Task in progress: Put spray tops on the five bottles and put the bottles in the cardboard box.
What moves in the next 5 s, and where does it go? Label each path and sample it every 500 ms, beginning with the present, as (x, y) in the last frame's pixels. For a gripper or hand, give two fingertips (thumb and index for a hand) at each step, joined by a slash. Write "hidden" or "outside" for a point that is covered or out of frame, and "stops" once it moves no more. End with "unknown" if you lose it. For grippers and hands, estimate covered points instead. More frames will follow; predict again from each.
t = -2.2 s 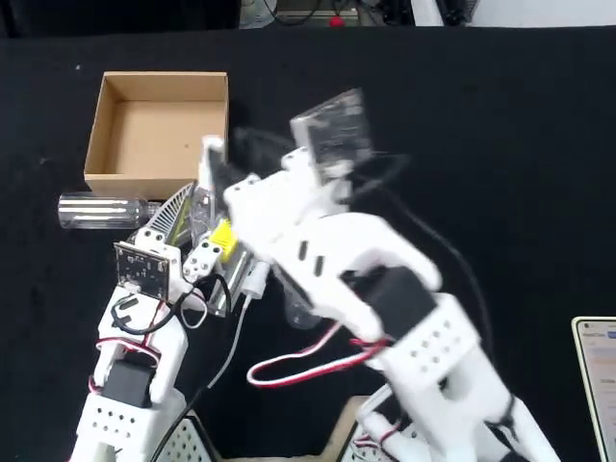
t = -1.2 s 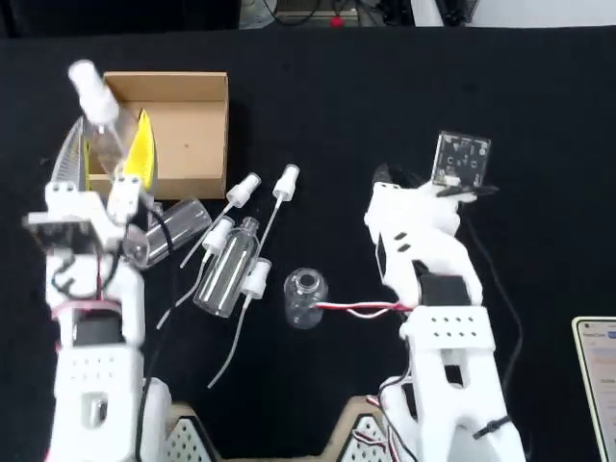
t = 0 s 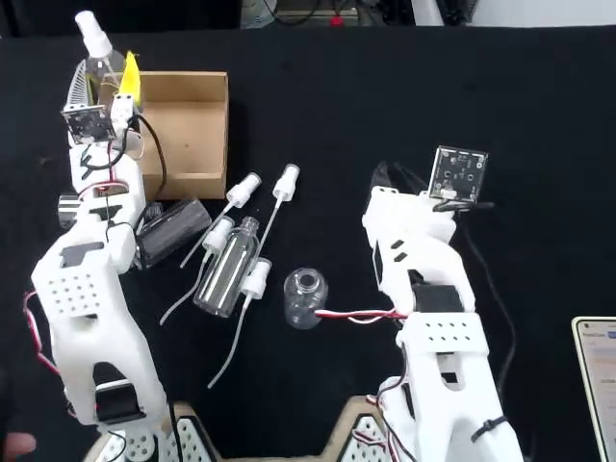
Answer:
clear bottle with spray top: (104, 70) (101, 67) (103, 75) (107, 83) (107, 83) (111, 89) stops
left gripper: (84, 60)/(130, 52) (82, 60)/(125, 52) (84, 68)/(127, 60) (87, 74)/(129, 66) (87, 74)/(130, 65) (89, 76)/(138, 66) (89, 76)/(139, 66) (85, 82)/(137, 72) (82, 88)/(136, 77) (76, 99)/(130, 88) (56, 131)/(108, 118)
human hand: (35, 443)/(0, 385) (32, 423)/(0, 366) (37, 418)/(2, 361) (50, 429)/(11, 370) (60, 441)/(24, 380) (59, 444)/(25, 381) (49, 444)/(12, 377) outside outside outside outside

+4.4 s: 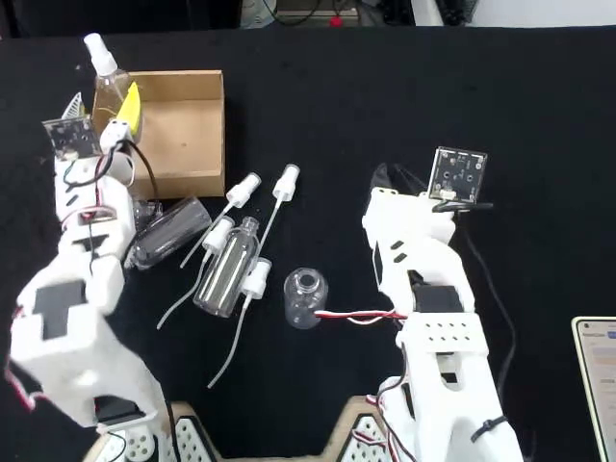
clear plastic bottle: (108, 211) (108, 211) (108, 211) (108, 211) (114, 230) (114, 244) (112, 244) (112, 244) (115, 245) (103, 252) (84, 274)
left gripper: (80, 92)/(135, 82) (60, 124)/(112, 112) (39, 156)/(90, 141) (19, 188)/(67, 171) (27, 233)/(84, 214) (34, 269)/(89, 256) (48, 252)/(104, 239) (82, 236)/(140, 224) (89, 246)/(144, 239) (85, 251)/(124, 242) (64, 274)/(104, 270)

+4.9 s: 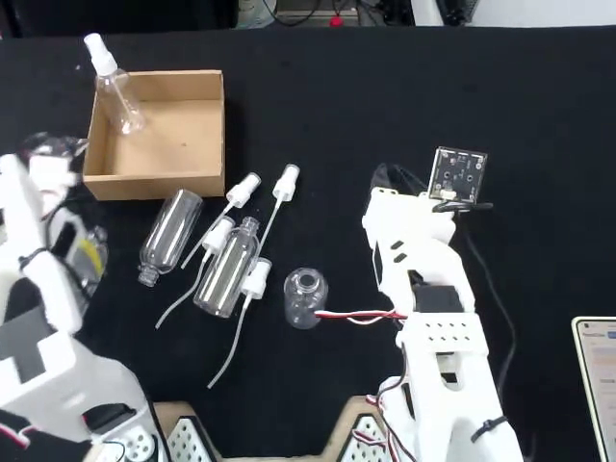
clear plastic bottle: (82, 274) (93, 274) (105, 274) (108, 275) (98, 278) (91, 272) (91, 273) (91, 275) (91, 275) (91, 275) (87, 277)
white spray top with tube: (276, 205) (276, 205) (276, 205) (276, 205) (276, 205) (276, 205) (276, 205) (276, 205) (276, 205) (274, 204) (286, 188)
left gripper: (62, 275)/(102, 272) (71, 267)/(111, 261) (81, 258)/(121, 249) (82, 255)/(123, 244) (72, 260)/(114, 249) (64, 260)/(109, 250) (64, 260)/(109, 251) (64, 263)/(108, 252) (64, 263)/(108, 252) (64, 263)/(108, 252) (60, 265)/(104, 254)
right gripper: (381, 164)/(392, 164) (354, 160)/(368, 160) (326, 156)/(344, 156) (295, 158)/(316, 159) (256, 169)/(281, 173) (265, 174)/(290, 181) (272, 180)/(295, 188) (275, 183)/(296, 191) (276, 185)/(296, 192) (277, 186)/(295, 193) (290, 159)/(307, 166)

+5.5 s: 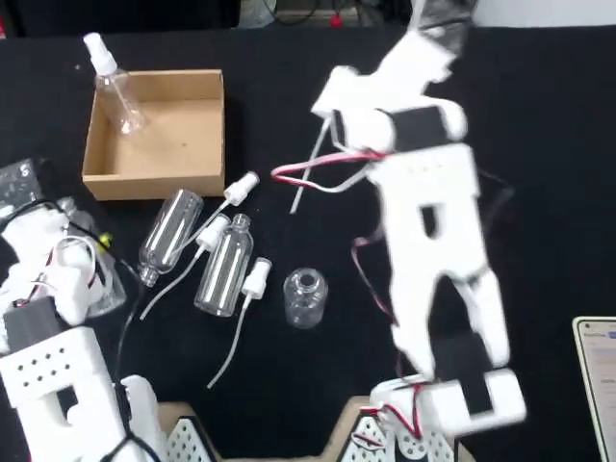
clear plastic bottle: (90, 260) (141, 189) (213, 197) (228, 200) (228, 200) (228, 200) (228, 200) (230, 205) (229, 203) (228, 200) (232, 204)
white spray top with tube: (319, 140) (357, 75) (316, 50) (249, 48) (243, 58) (218, 75) (224, 109) (231, 150) (229, 161) (226, 172) (230, 179)
left gripper: (62, 246)/(110, 236) (115, 194)/(171, 190) (188, 190)/(240, 198) (204, 189)/(253, 200) (204, 189)/(253, 200) (204, 189)/(253, 199) (204, 189)/(253, 200) (206, 190)/(255, 205) (205, 190)/(254, 203) (204, 190)/(253, 201) (208, 198)/(257, 209)
right gripper: (327, 91)/(346, 96) (367, 26)/(393, 37) (319, 5)/(352, 6) (235, 3)/(272, 0) (227, 16)/(264, 13) (199, 32)/(236, 26) (209, 82)/(243, 73) (217, 124)/(249, 118) (222, 131)/(254, 119) (228, 138)/(258, 119) (394, 125)/(429, 125)

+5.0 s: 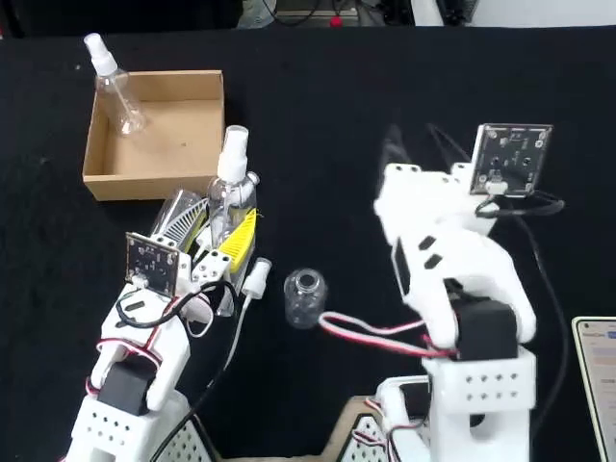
clear plastic bottle: (232, 204) (192, 188) (100, 193) hidden hidden hidden hidden hidden hidden hidden hidden
white spray top with tube: (230, 179) (184, 162) (84, 164) hidden hidden hidden hidden hidden hidden hidden hidden
left gripper: (208, 198)/(257, 209) (165, 177)/(217, 178) (79, 187)/(128, 171) (0, 219)/(0, 206) (0, 217)/(0, 202) outside outside outside outside (0, 241)/(0, 223) (0, 241)/(1, 213)
right gripper: (394, 125)/(429, 125) (421, 152)/(452, 158) (420, 159)/(449, 166) (404, 164)/(434, 168) (403, 166)/(432, 170) (403, 166)/(432, 170) (403, 168)/(430, 174) stops

